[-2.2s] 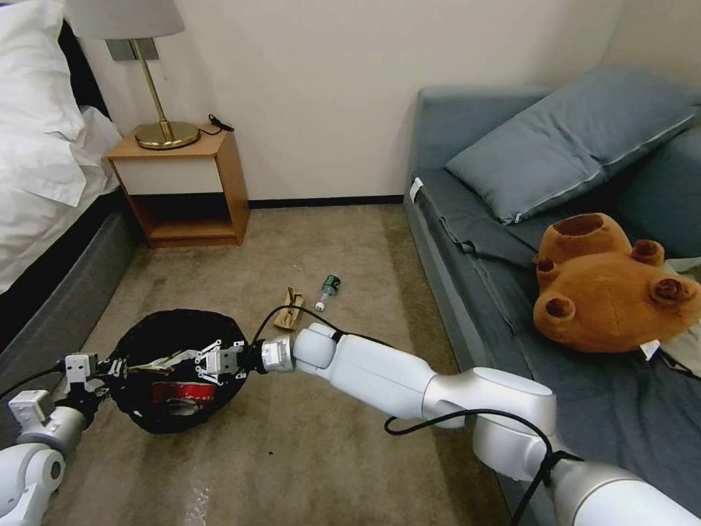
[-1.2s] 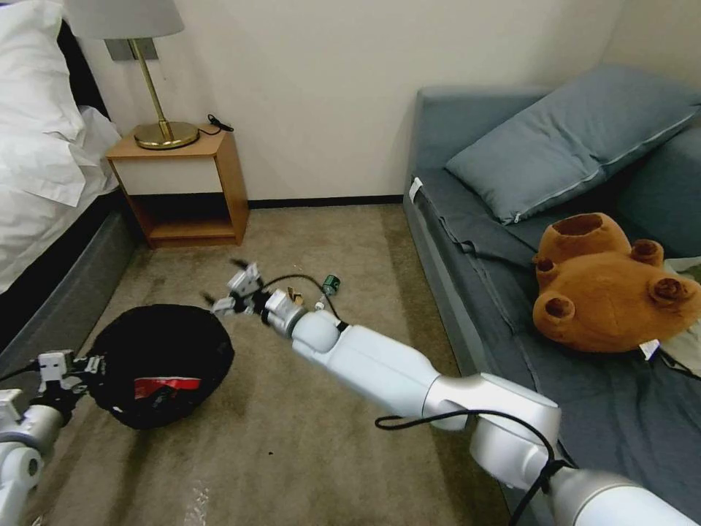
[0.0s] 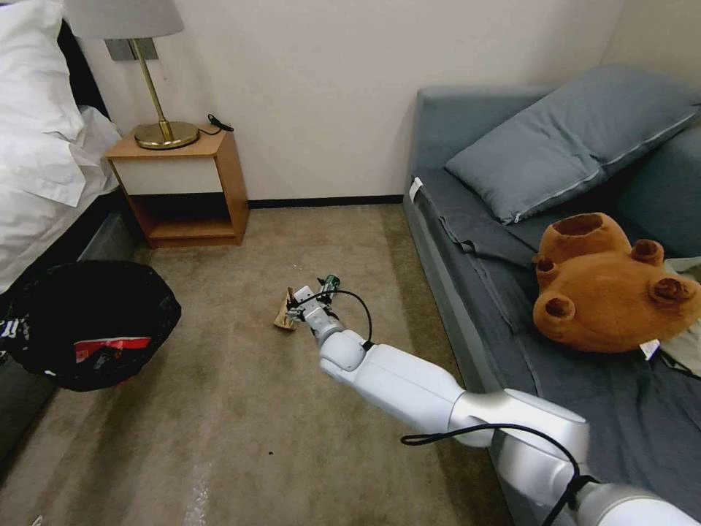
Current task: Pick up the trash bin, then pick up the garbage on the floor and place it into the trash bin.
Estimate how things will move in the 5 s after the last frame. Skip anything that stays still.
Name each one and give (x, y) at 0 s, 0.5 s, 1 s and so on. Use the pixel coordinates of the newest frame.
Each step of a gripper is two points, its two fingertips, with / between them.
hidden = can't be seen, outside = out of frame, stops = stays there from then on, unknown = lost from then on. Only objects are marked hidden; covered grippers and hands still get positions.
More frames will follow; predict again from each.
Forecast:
trash bin with black liner: (92, 325) (99, 328) (101, 328) (103, 332) (105, 338) (128, 331) (150, 338) (146, 345) (134, 344) (130, 350) (127, 357)
crumpled brown paper bag: (289, 311) (289, 311) (289, 311) (289, 311) (288, 313) (288, 321) (285, 331) (282, 347) (279, 365) (276, 388) (272, 412)
plastic bottle with green label: (328, 292) (328, 292) (328, 292) (328, 292) (327, 293) (328, 301) (327, 310) (325, 324) (323, 341) (322, 362) (321, 381)
red snack wrapper: (112, 350) (117, 352) (119, 353) (121, 355) (122, 361) (145, 350) (167, 358) (162, 368) (150, 368) (147, 373) (144, 380)
thin crumpled wrapper: (105, 359) (109, 362) (111, 362) (114, 365) (116, 370) (140, 363) (162, 372) (158, 381) (145, 381) (141, 386) (136, 392)
robot's left gripper: (28, 308)/(31, 307) (34, 310)/(37, 309) (38, 312)/(41, 311) (39, 313)/(42, 312) (38, 321)/(41, 320) (43, 324)/(46, 324) (98, 322)/(101, 322) (88, 324)/(90, 324) (72, 327)/(75, 327) (69, 333)/(72, 333) (65, 338)/(67, 337)
robot's right gripper: (318, 280)/(288, 301) (322, 287)/(292, 308) (325, 289)/(294, 308) (324, 296)/(292, 314) (325, 303)/(293, 321) (323, 307)/(292, 324) (324, 308)/(293, 325) (324, 307)/(292, 325) (324, 308)/(293, 325) (323, 311)/(292, 328) (321, 313)/(290, 331)

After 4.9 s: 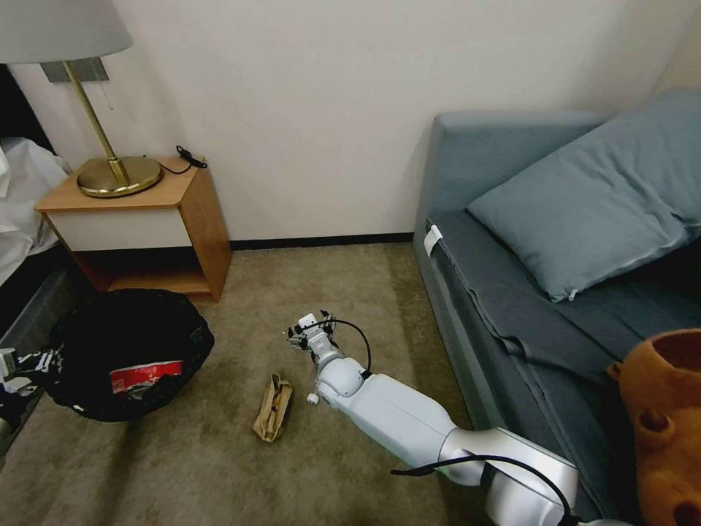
trash bin with black liner: (128, 354) (121, 369) (114, 383) (110, 390) (108, 392) (99, 396) (94, 398) (94, 395) (91, 392) (89, 389) (88, 376)
crumpled brown paper bag: (273, 409) (270, 424) (267, 439) (266, 447) (265, 451) (263, 455) (263, 452) (262, 448) (258, 439) (249, 435) (248, 435)
plastic bottle with green label: (321, 379) (322, 391) (323, 402) stops
red snack wrapper: (146, 377) (137, 392) (127, 407) (123, 414) (122, 414) (114, 415) (110, 417) (112, 413) (109, 411) (107, 409) (107, 400)
thin crumpled wrapper: (138, 389) (129, 405) (121, 420) (117, 427) (115, 427) (109, 430) (106, 431) (106, 428) (104, 426) (103, 424) (103, 414)
robot's left gripper: (65, 337)/(67, 336) (58, 347)/(61, 347) (47, 359)/(50, 359) (49, 374)/(52, 373) (47, 371)/(50, 370) (39, 374)/(41, 374) (28, 377)/(30, 377) (31, 378)/(34, 378) (23, 375)/(26, 375) (20, 372)/(23, 371) (5, 367)/(8, 366)
robot's right gripper: (321, 313)/(290, 330) (315, 307)/(285, 329) (277, 324)/(258, 359) (272, 373)/(263, 414) (270, 424)/(260, 467) (276, 428)/(267, 470) (271, 441)/(266, 469) (264, 453)/(263, 455) (255, 445)/(255, 445) (257, 427)/(257, 427) (256, 411)/(256, 411)

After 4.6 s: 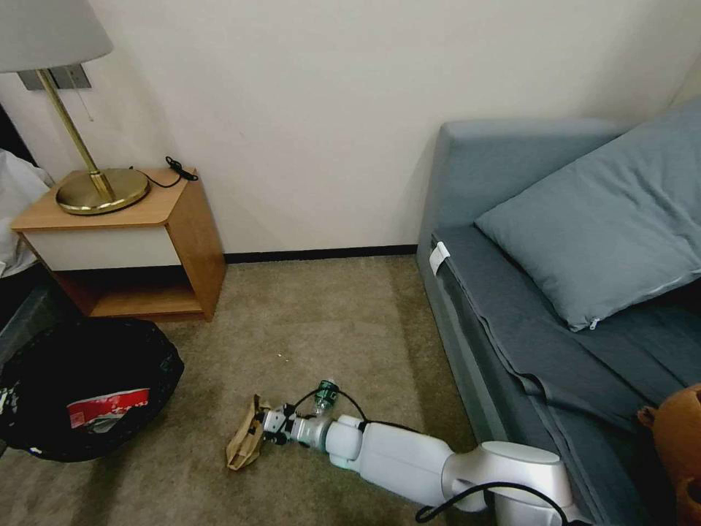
trash bin with black liner: (89, 388) (88, 373) (86, 362) (80, 364) (85, 358) (86, 358) (90, 357) (92, 359) (90, 362) (87, 366) (84, 369)
red snack wrapper: (107, 409) (107, 398) (105, 391) (95, 393) (99, 388) (102, 387) (107, 387) (110, 388) (110, 390) (107, 393) (104, 396)
thin crumpled wrapper: (103, 423) (103, 412) (101, 404) (94, 406) (98, 401) (101, 400) (105, 400) (108, 401) (108, 404) (104, 407) (101, 411)
robot's left gripper: (20, 372)/(23, 372) (6, 364)/(9, 363) (11, 347)/(14, 346) (3, 353)/(6, 352) (13, 343)/(16, 343) (16, 344)/(19, 343) (23, 344)/(26, 343) (24, 345)/(26, 344) (24, 349)/(27, 348) (17, 353)/(20, 352) (5, 360)/(8, 359)
robot's right gripper: (257, 418)/(257, 418) (258, 411)/(258, 411) (251, 403)/(254, 422) (239, 403)/(249, 438) (241, 390)/(257, 422) (249, 413)/(267, 443) (254, 416)/(274, 446) (258, 417)/(278, 446) (247, 420)/(266, 450) (237, 429)/(257, 459) (250, 429)/(268, 458)

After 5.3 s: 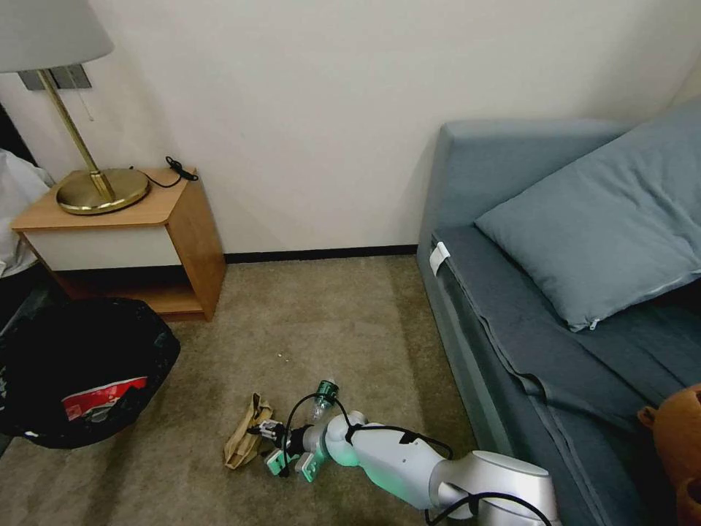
trash bin with black liner: (82, 372) (84, 373) (83, 373) (81, 371) (94, 362) (115, 349) (121, 346) (112, 353) (101, 362) (99, 366) (113, 368)
crumpled brown paper bag: (246, 433) (249, 433) (242, 412) (247, 324) (192, 289) (88, 304) (110, 320) (128, 346) (112, 376) (109, 379) (124, 380)
red snack wrapper: (102, 398) (104, 399) (103, 399) (99, 398) (114, 388) (135, 374) (143, 368) (128, 377) (109, 390) (107, 394) (122, 397)
thin crumpled wrapper: (100, 413) (102, 415) (100, 414) (96, 413) (110, 402) (132, 387) (139, 382) hidden hidden hidden hidden
robot's left gripper: (5, 360)/(9, 359) (7, 361)/(10, 360) (8, 360)/(11, 359) outside/(2, 360) (38, 346)/(41, 345) (65, 328)/(68, 328) (61, 325)/(63, 325) (61, 328)/(64, 327) (36, 345)/(39, 344) (31, 350)/(34, 350) (49, 352)/(51, 351)
robot's right gripper: (250, 431)/(264, 454) (256, 434)/(260, 442) (248, 418)/(248, 418) (244, 342)/(244, 342) (244, 251)/(244, 251) (89, 272)/(89, 272) (144, 333)/(144, 333) (153, 309)/(145, 329) (149, 259)/(140, 308) (256, 262)/(266, 303) (288, 316)/(315, 341)

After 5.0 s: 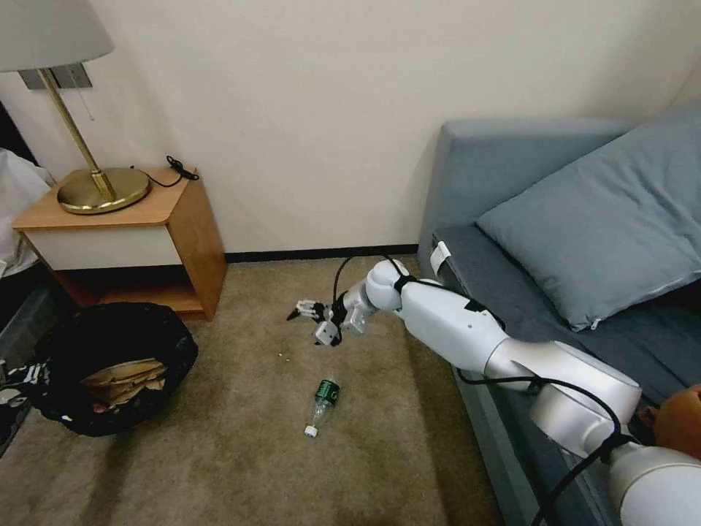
trash bin with black liner: (113, 368) (124, 369) (132, 375) (135, 377) (134, 379) (128, 379) (123, 377) (117, 381) (102, 398) (99, 406) (114, 400)
crumpled brown paper bag: (124, 380) (134, 382) (142, 387) (145, 388) (144, 389) (140, 387) (137, 384) (131, 388) (115, 404) (111, 411) (127, 404)
red snack wrapper: (122, 397) (134, 397) (145, 400) (147, 402) (146, 403) (141, 402) (138, 399) (131, 403) (114, 419) (110, 426) (126, 421)
thin crumpled wrapper: hidden hidden hidden hidden (141, 415) (136, 414) (133, 412) (125, 416) (109, 433) (106, 440) (121, 434)
robot's left gripper: (49, 352)/(51, 351) (63, 351)/(66, 351) (71, 359)/(74, 358) (70, 360)/(72, 360) (71, 361)/(74, 360) (63, 363)/(66, 362) (56, 361)/(59, 360) (17, 365)/(20, 364) (27, 387)/(30, 387) (34, 382)/(37, 381) (51, 376)/(54, 376)
robot's right gripper: (288, 316)/(315, 341) (293, 358)/(324, 378) (297, 385)/(329, 404) (297, 399)/(329, 416) (291, 399)/(323, 415) (298, 406)/(320, 416) (308, 414)/(312, 416) (313, 413)/(313, 413) (313, 406)/(313, 406) (307, 402)/(327, 412) (301, 400)/(333, 417)

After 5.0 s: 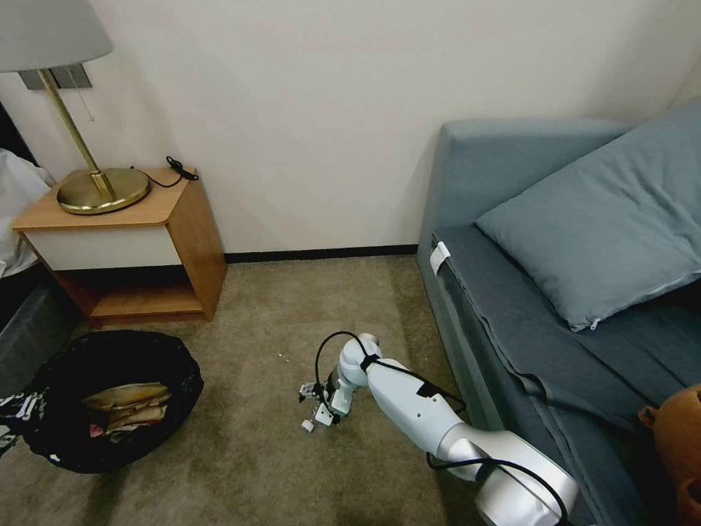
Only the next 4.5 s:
trash bin with black liner: (114, 400) (125, 399) (125, 396) (125, 392) (125, 389) (134, 378) (150, 366) (166, 351) stops
crumpled brown paper bag: (127, 404) (138, 403) (138, 400) (137, 397) (137, 393) (145, 383) (164, 371) (182, 359) stops
plastic bottle with green label: (323, 403) (323, 403) (320, 389) (317, 375) (313, 361) (302, 303) (242, 278) (160, 277) (140, 302) (159, 353)
red snack wrapper: (126, 421) (138, 417) (138, 415) (138, 412) (138, 409) (146, 398) (165, 386) (184, 373) (187, 370) hidden
thin crumpled wrapper: (121, 434) (131, 432) (132, 428) (132, 425) (133, 422) (142, 411) hidden hidden hidden hidden
robot's left gripper: (51, 376)/(54, 376) (64, 375)/(67, 375) (65, 370)/(67, 370) (66, 369)/(69, 369) (64, 366)/(67, 366) (67, 360)/(69, 360) (89, 347)/(92, 347) (108, 332)/(110, 331) (108, 329)/(110, 329) (103, 332)/(105, 332)
robot's right gripper: (301, 400)/(333, 417) (306, 407)/(335, 424) (316, 411)/(331, 421) (314, 414)/(321, 419) (299, 378)/(306, 384) (295, 315)/(299, 324) (231, 239)/(226, 251) (128, 254)/(122, 268) (123, 294)/(116, 307) (139, 289)/(118, 327)

